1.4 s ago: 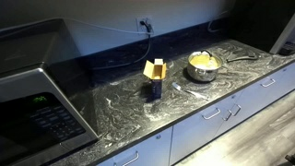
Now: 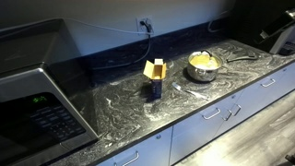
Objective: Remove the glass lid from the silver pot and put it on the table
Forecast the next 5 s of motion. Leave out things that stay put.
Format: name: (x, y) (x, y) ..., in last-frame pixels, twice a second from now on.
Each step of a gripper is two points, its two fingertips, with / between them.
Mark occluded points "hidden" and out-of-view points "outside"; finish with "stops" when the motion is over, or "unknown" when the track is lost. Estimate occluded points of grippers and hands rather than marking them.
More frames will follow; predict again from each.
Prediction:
glass lid with black handle: (205, 60) (205, 60) (205, 60) (205, 60) (205, 60) (205, 60) (205, 59) (207, 53) (209, 46) (220, 43) (234, 42)
gripper: (275, 32)/(257, 40) (253, 35)/(238, 42) (249, 39)/(233, 45) (230, 48)/(215, 52) (219, 48)/(205, 52) (209, 51)/(202, 53) (205, 52)/(203, 53) (205, 46)/(203, 47) (208, 36)/(205, 37) (225, 30)/(223, 31) (245, 27)/(242, 27)

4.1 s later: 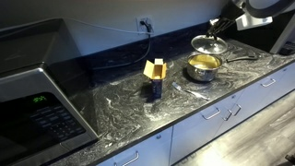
glass lid with black handle: (209, 44) (223, 43) (238, 42) (241, 45) (236, 51) (233, 55) stops
gripper: (210, 35)/(208, 35) (232, 28)/(229, 29) (247, 28)/(244, 28) (246, 39)/(244, 38) (240, 45)/(238, 44) (237, 48)/(235, 48) (238, 49)/(233, 47) (242, 42)/(228, 38) (250, 26)/(231, 26) (261, 19)/(243, 21) (272, 17)/(255, 20)

